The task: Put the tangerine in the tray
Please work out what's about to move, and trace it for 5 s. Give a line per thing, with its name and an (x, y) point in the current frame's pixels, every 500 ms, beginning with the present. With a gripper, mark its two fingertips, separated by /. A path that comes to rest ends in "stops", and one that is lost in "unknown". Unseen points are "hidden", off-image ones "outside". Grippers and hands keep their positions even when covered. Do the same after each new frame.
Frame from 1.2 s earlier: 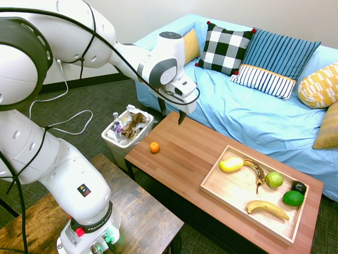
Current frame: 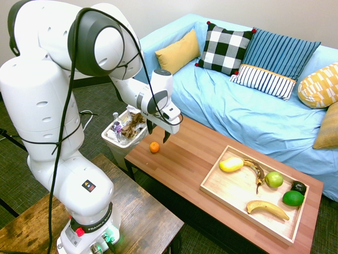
orange tangerine: (154, 147) (154, 147) (154, 147) (154, 147) (163, 139) (197, 138) (224, 154) (232, 171) (233, 184) stops
gripper: (165, 141)/(153, 132) (162, 146)/(150, 138) (161, 150)/(149, 142) (159, 151)/(150, 145) (160, 144)/(155, 141) (194, 135)/(188, 131) (227, 158)/(222, 152) (235, 176)/(230, 169) (234, 188)/(230, 182) (233, 190)/(229, 184) (239, 191)/(231, 179)

